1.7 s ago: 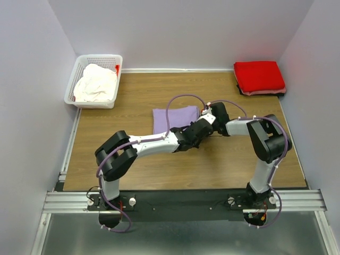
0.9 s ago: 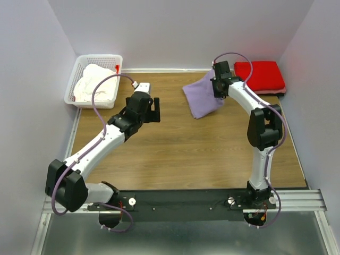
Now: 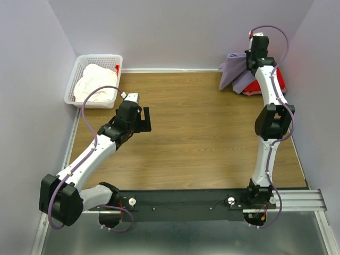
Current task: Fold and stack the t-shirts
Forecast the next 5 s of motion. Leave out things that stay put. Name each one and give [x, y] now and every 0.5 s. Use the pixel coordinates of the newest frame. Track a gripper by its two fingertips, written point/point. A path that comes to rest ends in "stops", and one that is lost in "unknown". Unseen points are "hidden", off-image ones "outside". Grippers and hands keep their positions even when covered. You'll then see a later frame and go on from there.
purple t-shirt: [238, 73] [254, 73] [256, 73] [246, 74] [187, 92] [179, 119] [182, 129] [182, 130] [182, 130] [182, 127] [181, 120]
robot's left gripper: [132, 124]/[149, 123] [134, 128]/[151, 127] [136, 130]/[153, 129] [137, 124]/[154, 124] [134, 116]/[151, 117] [136, 119]/[153, 121] [145, 134]/[161, 134] [153, 149]/[166, 147] [164, 145]/[175, 143] [170, 145]/[170, 145] [160, 104]/[160, 104]
robot's right gripper: [253, 66]/[253, 66] [270, 81]/[270, 81] [268, 83]/[268, 83] [257, 69]/[257, 69] [189, 86]/[189, 86] [193, 131]/[193, 131] [193, 134]/[193, 134] [194, 134]/[194, 134] [194, 136]/[194, 136] [194, 137]/[194, 137] [187, 103]/[187, 103]

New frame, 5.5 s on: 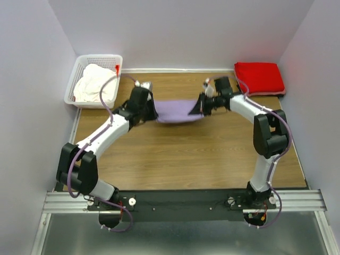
purple t-shirt: [178, 111] [183, 134] [184, 142] [184, 142] [187, 138] [188, 136] [187, 136] stops
robot's left gripper: [156, 116]/[156, 116] [163, 151]/[163, 151] [154, 141]/[167, 139] [166, 132]/[171, 132] [163, 129]/[173, 129] [181, 117]/[195, 123] [206, 139]/[215, 149] [206, 146]/[212, 155] [207, 149]/[207, 149] [207, 142]/[207, 142] [207, 142]/[207, 142]
robot's right gripper: [189, 116]/[189, 116] [197, 150]/[198, 151] [208, 138]/[215, 140] [199, 126]/[202, 127] [203, 123]/[205, 125] [218, 109]/[231, 113] [240, 123]/[253, 132] [239, 127]/[252, 138] [224, 134]/[232, 145] [209, 134]/[213, 144] [204, 127]/[206, 137]

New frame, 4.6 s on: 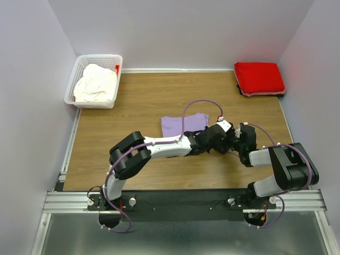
purple t-shirt: [185, 135] [185, 135] [186, 132] [194, 116] [204, 94] [220, 80] [240, 68] [255, 65] [255, 70] [256, 70] [258, 71]
robot's left gripper: [207, 142]/[207, 142] [207, 142]/[207, 142] [201, 134]/[207, 138] [153, 118]/[169, 120] [131, 128]/[147, 126] [128, 133]/[144, 130] [128, 134]/[143, 131] [129, 135]/[144, 133] [130, 136]/[145, 134] stops
robot's right gripper: [207, 132]/[211, 143] [203, 127]/[205, 135] [202, 128]/[202, 128] [204, 107]/[204, 107] [218, 85]/[218, 85] [234, 70]/[234, 70] [254, 59]/[254, 59] [272, 59]/[272, 59] [272, 70]/[272, 70] [269, 71]/[280, 73] [237, 68]/[252, 65]

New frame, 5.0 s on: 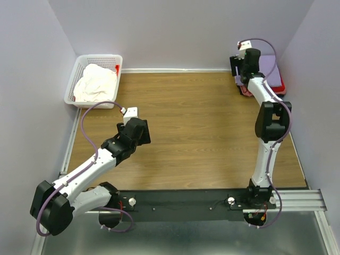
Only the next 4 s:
robot's left gripper: [131, 136]/[146, 134] [132, 135]/[147, 134] [132, 135]/[147, 134] [133, 135]/[148, 134] [133, 135]/[148, 134] [132, 132]/[147, 130] [122, 118]/[138, 115] [95, 111]/[113, 103] [98, 111]/[116, 103]
robot's right gripper: [236, 69]/[251, 66] [229, 81]/[241, 76] [238, 81]/[241, 79] [243, 78]/[243, 78] [242, 80]/[243, 79] [241, 78]/[256, 74] [255, 75]/[277, 79] [276, 102]/[297, 111] [269, 108]/[289, 117]

